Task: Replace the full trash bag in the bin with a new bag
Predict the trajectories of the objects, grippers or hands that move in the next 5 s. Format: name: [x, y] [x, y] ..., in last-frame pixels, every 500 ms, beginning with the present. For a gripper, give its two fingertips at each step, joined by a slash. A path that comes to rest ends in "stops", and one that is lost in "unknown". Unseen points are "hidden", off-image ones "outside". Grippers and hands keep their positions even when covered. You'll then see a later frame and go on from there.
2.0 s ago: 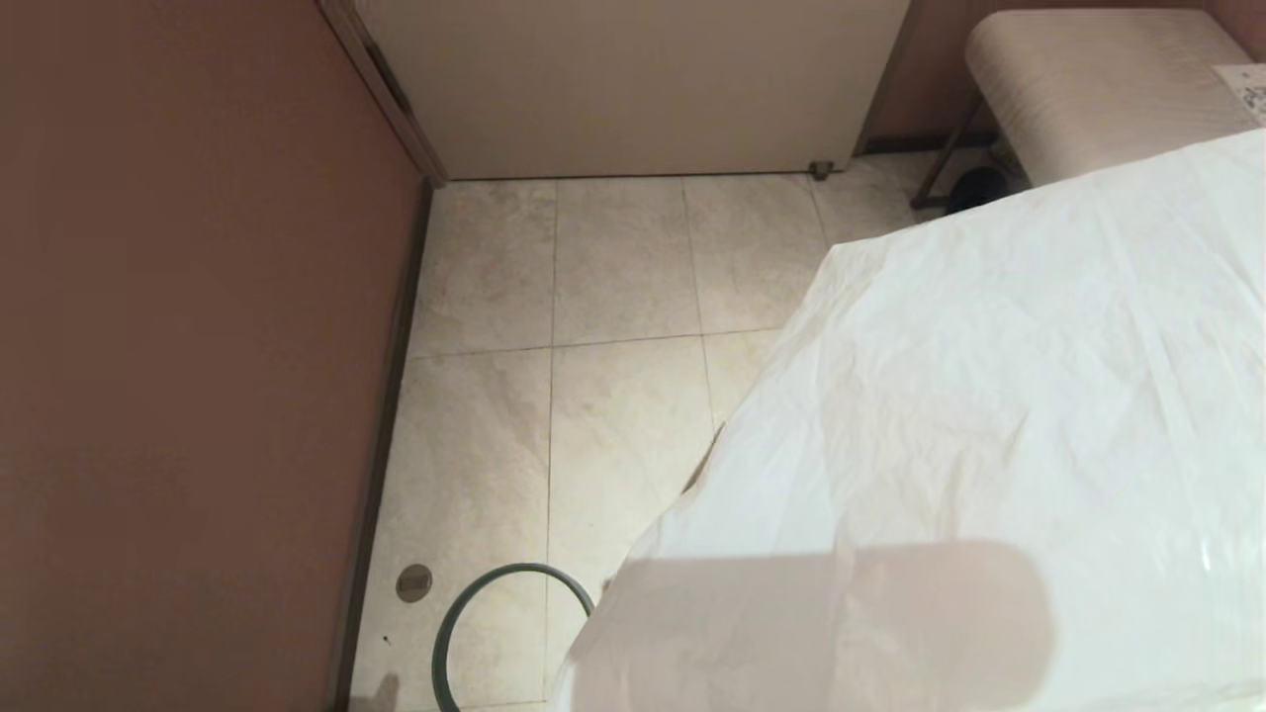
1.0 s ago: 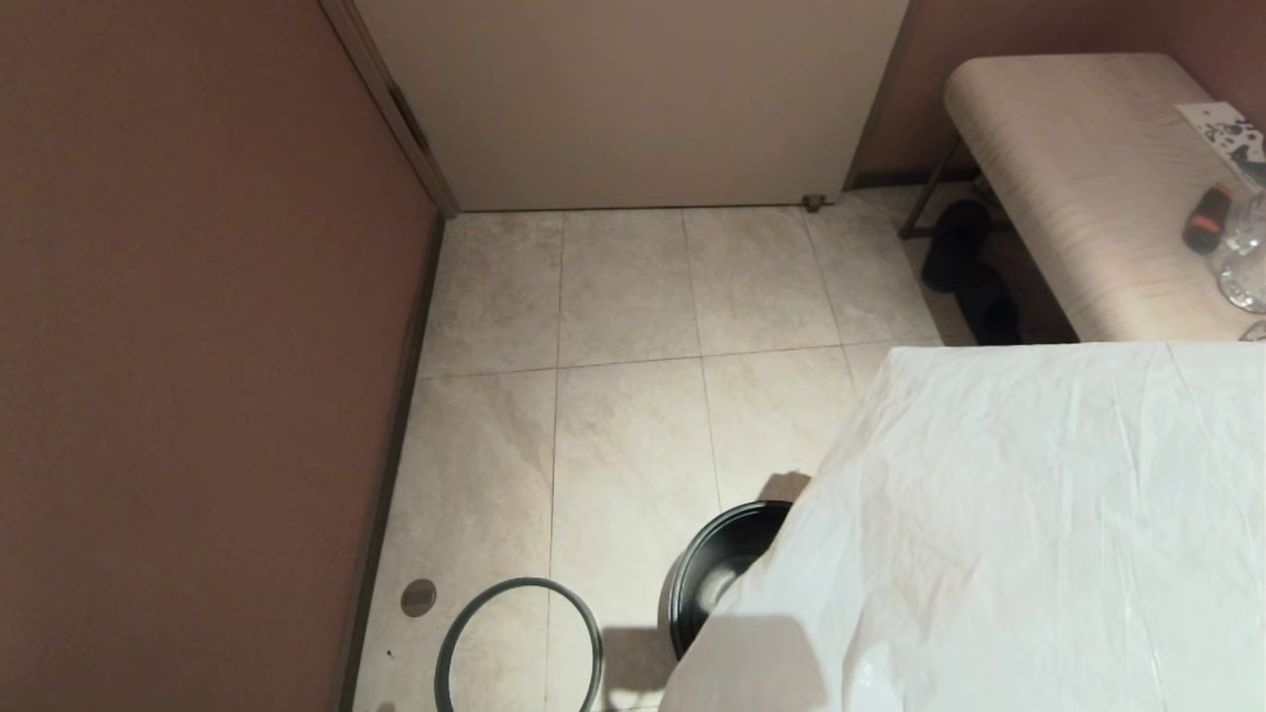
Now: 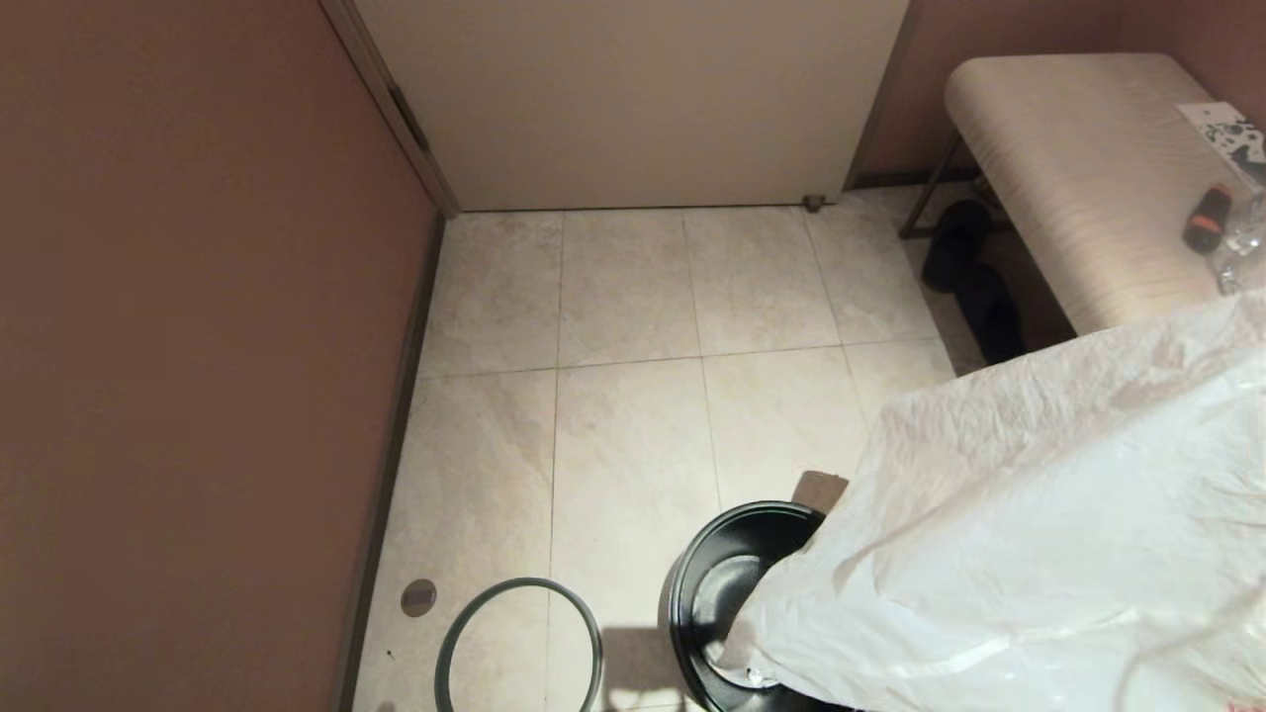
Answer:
white plastic trash bag with red print: [1084, 546] [1065, 469] [1058, 439] [1045, 523] [1044, 605] [1061, 642] [1043, 600] [1011, 545] [959, 495] [941, 489] [948, 503]
robot's left gripper: outside outside outside outside outside outside outside outside [157, 542]/[159, 543] [298, 512]/[300, 513] [392, 492]/[394, 493]
robot's right gripper: outside outside outside [1246, 436]/[1249, 439] outside outside [1061, 402]/[1064, 404] [996, 282]/[998, 284] [972, 271]/[974, 273] [916, 288]/[918, 289] [920, 275]/[922, 277]

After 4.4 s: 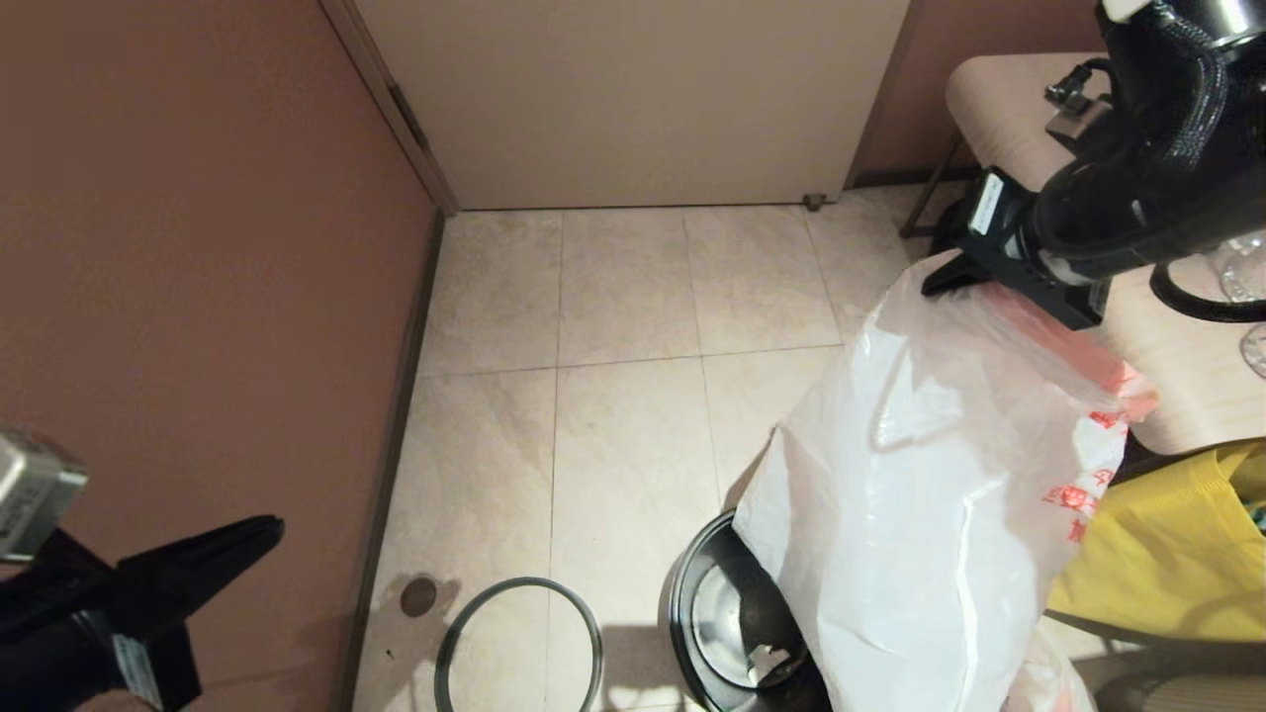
white plastic trash bag with red print: [940, 487] [947, 500] [953, 514] [953, 526] [918, 526] [904, 516] [894, 509] [889, 505] [885, 501] stops
robot's left gripper: [274, 523]/[276, 524] [380, 501]/[382, 502] [445, 494]/[447, 495] [534, 479]/[535, 480] [699, 523]/[700, 523] [787, 594]/[789, 595] [831, 571]/[832, 572] [853, 596]/[854, 596] [834, 552]/[834, 552] [825, 570]/[826, 571] [787, 590]/[788, 591]
robot's right gripper: [928, 284]/[930, 285] [913, 281]/[916, 282] [981, 323]/[983, 325] [963, 349]/[965, 351] [915, 336]/[916, 338] [891, 311]/[893, 313] [875, 306]/[876, 307] [872, 303]/[873, 304] [873, 302]/[874, 304] [880, 291]/[882, 292] [862, 303]/[864, 305]

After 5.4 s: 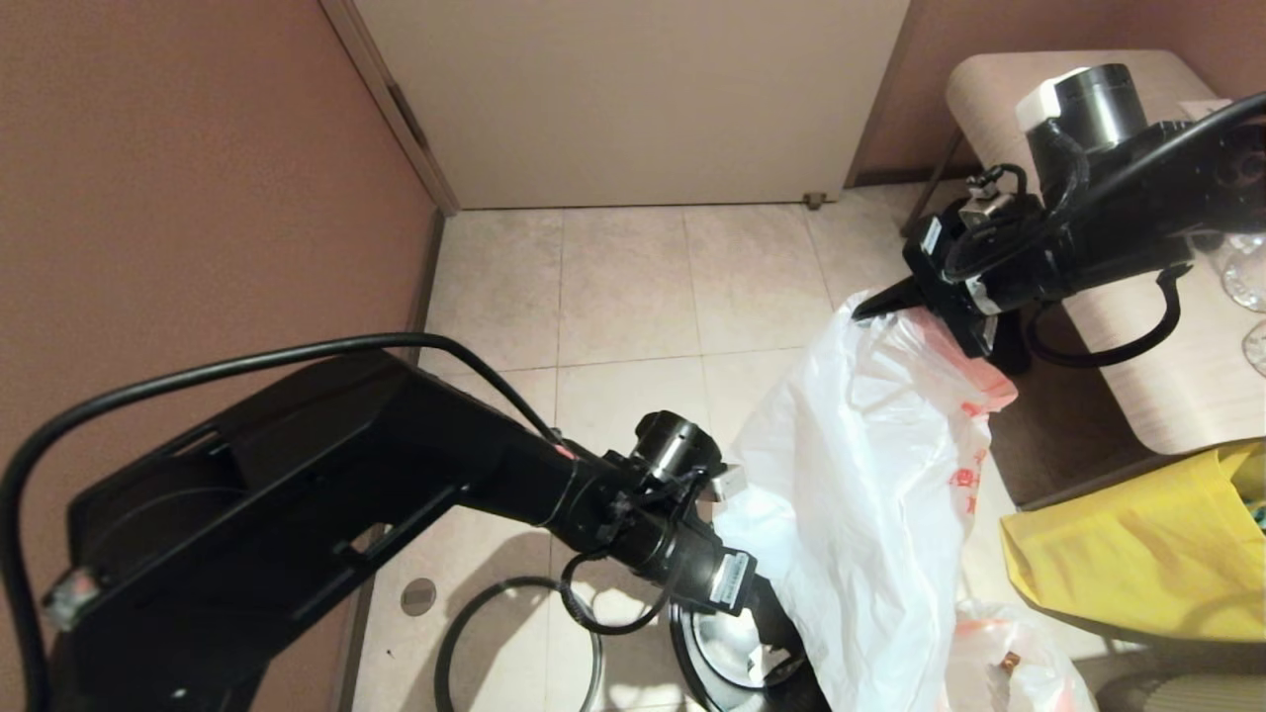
white plastic trash bag with red print: [864, 500] [851, 495] [841, 489] [838, 491] [831, 505] [832, 514] [845, 514] [857, 502] [869, 490] [869, 480] [859, 473]
robot's left gripper: [748, 600]/[749, 601] [723, 595]/[724, 595] [720, 587]/[722, 588] [688, 525]/[690, 525] [687, 508]/[688, 508] [684, 433]/[685, 433] [618, 377]/[620, 378] [524, 358]/[526, 359] [523, 314]/[525, 314] [541, 335]/[543, 335] [584, 335]/[586, 335]
robot's right gripper: [856, 312]/[857, 314] [860, 275]/[861, 277] [849, 267]/[849, 269] [826, 283]/[827, 284] [820, 298]/[821, 300] [836, 352]/[837, 352] [875, 405]/[876, 405] [922, 451]/[923, 451] [924, 433]/[925, 432] [900, 437]/[901, 436] [881, 445]/[883, 444]

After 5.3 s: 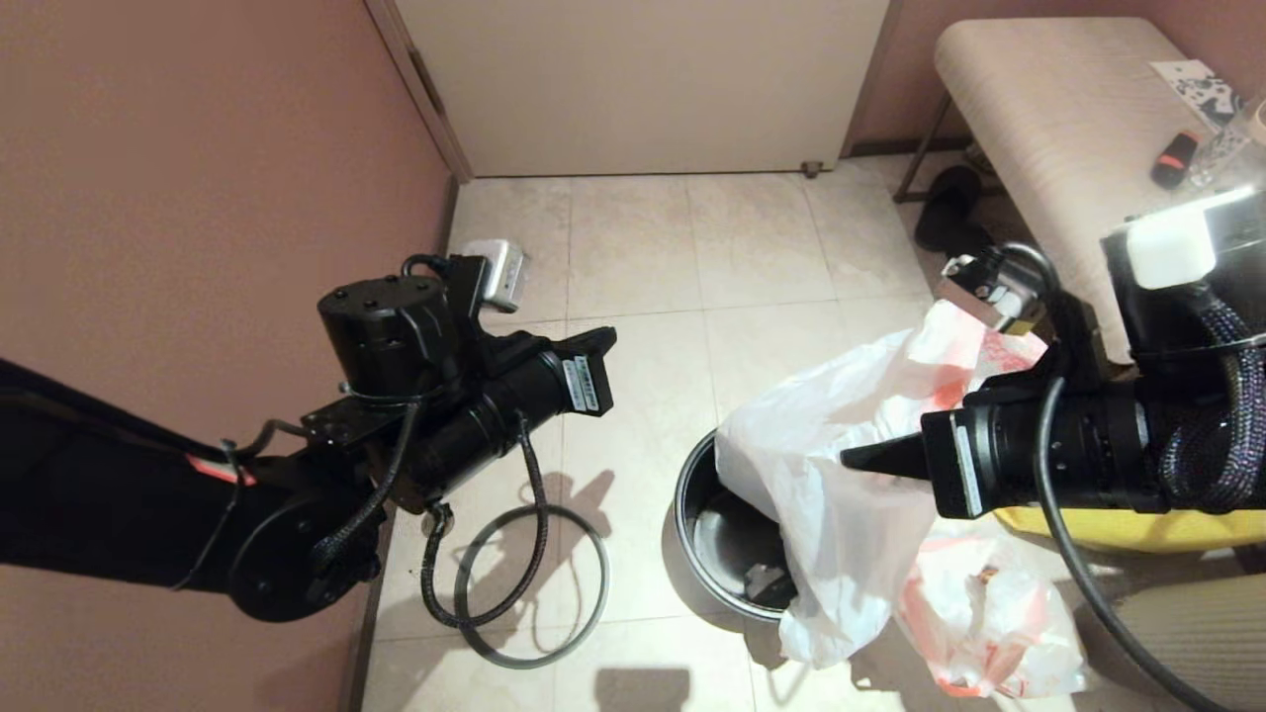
white plastic trash bag with red print: [855, 469] [842, 461] [820, 441] [808, 430] [804, 427] [800, 427] [795, 418] [791, 406] [789, 395] [794, 397] [804, 408]
robot's left gripper: [605, 333]/[606, 333] [627, 403]/[628, 403] [654, 505]/[655, 505] [714, 545]/[714, 545] [776, 500]/[776, 500] [826, 587]/[827, 588] [850, 590]/[851, 590] [803, 509]/[804, 510] [777, 512]/[779, 513] [746, 546]/[747, 547] [645, 469]/[646, 469]
robot's right gripper: [845, 452]/[847, 452] [810, 368]/[812, 368] [743, 294]/[745, 293] [719, 300]/[720, 300] [732, 277]/[734, 277] [736, 287]/[738, 288] [728, 299]/[730, 300] [703, 300]/[705, 300] [713, 345]/[715, 345] [765, 363]/[767, 363] [822, 406]/[823, 406]

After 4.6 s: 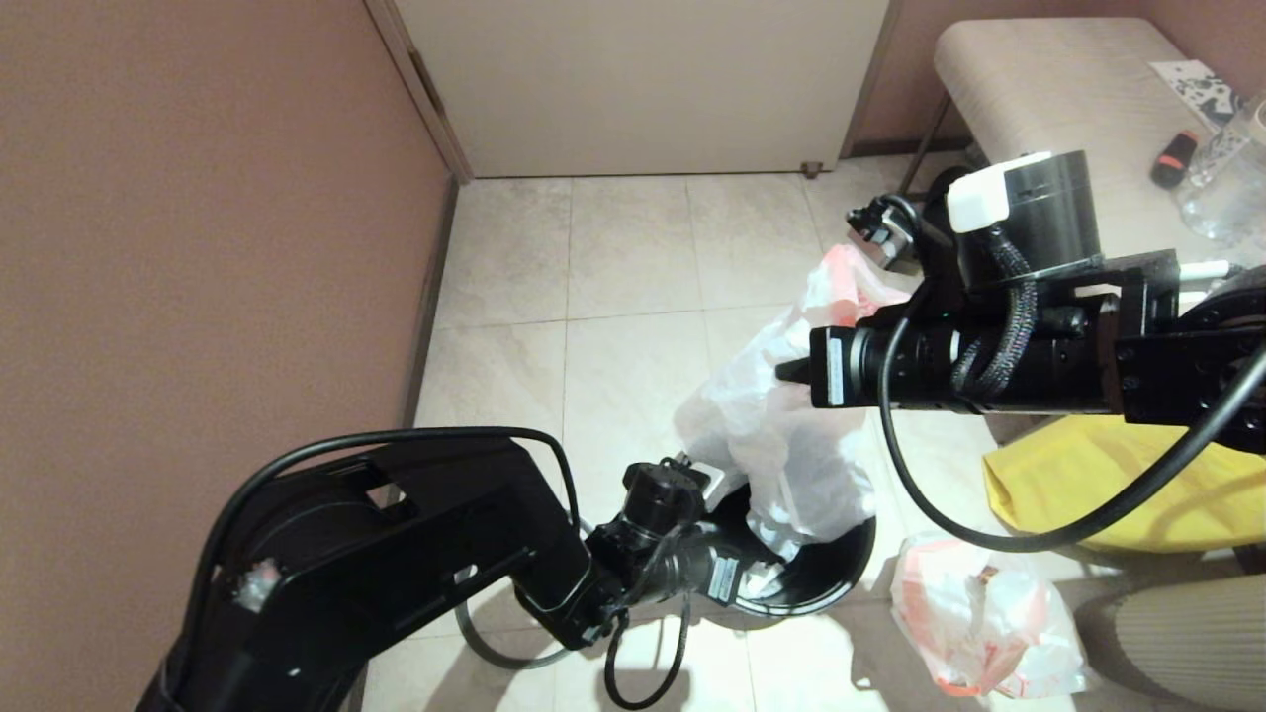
white plastic trash bag with red print: [795, 398] [806, 411] [826, 434] [840, 458] [849, 481] [849, 487] [854, 491] [855, 487] [830, 463] [826, 462] [824, 476]
robot's left gripper: [731, 549]/[732, 550] [634, 442]/[635, 442] [645, 406]/[646, 406] [683, 413]/[685, 413] [706, 417]/[706, 417] [705, 380]/[705, 380] [742, 404]/[742, 404] [750, 491]/[751, 491] [733, 511]/[734, 511] [684, 466]/[685, 465] [663, 392]/[664, 392]
robot's right gripper: [781, 368]/[783, 368] [825, 420]/[827, 420] [871, 506]/[873, 506] [873, 619]/[876, 618] [833, 634]/[835, 634] [849, 630]/[851, 629] [860, 647]/[862, 646] [881, 620]/[883, 620] [822, 550]/[824, 550] [819, 553]/[820, 553] [821, 573]/[822, 573]

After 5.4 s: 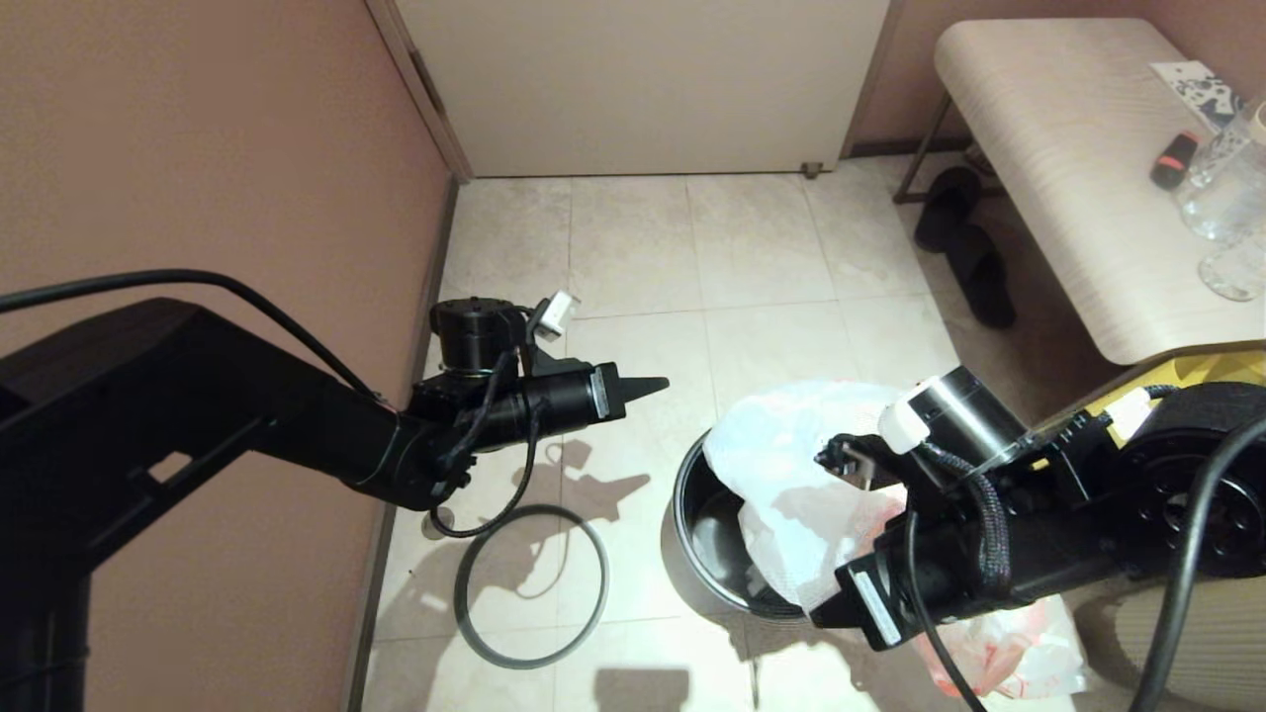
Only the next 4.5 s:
white plastic trash bag with red print: [823, 487] [831, 499] [839, 511] [844, 513] [847, 514] [847, 514] [845, 514] [843, 512] stops
robot's left gripper: [661, 382]/[662, 382] [662, 375]/[663, 375] [682, 375]/[683, 375] [760, 391]/[761, 392] [845, 440]/[846, 441] [800, 437]/[801, 438] [766, 409]/[768, 409] [737, 410]/[739, 411] [729, 409]/[730, 409] [725, 406]/[727, 407]
robot's right gripper: [813, 613]/[850, 596] [836, 594]/[918, 588] [880, 385]/[911, 398] [996, 317]/[997, 318] [1045, 324]/[1046, 325] [1056, 407]/[1058, 408] [998, 466]/[1000, 467] [987, 491]/[988, 491] [953, 478]/[954, 479] [931, 454]/[932, 454]

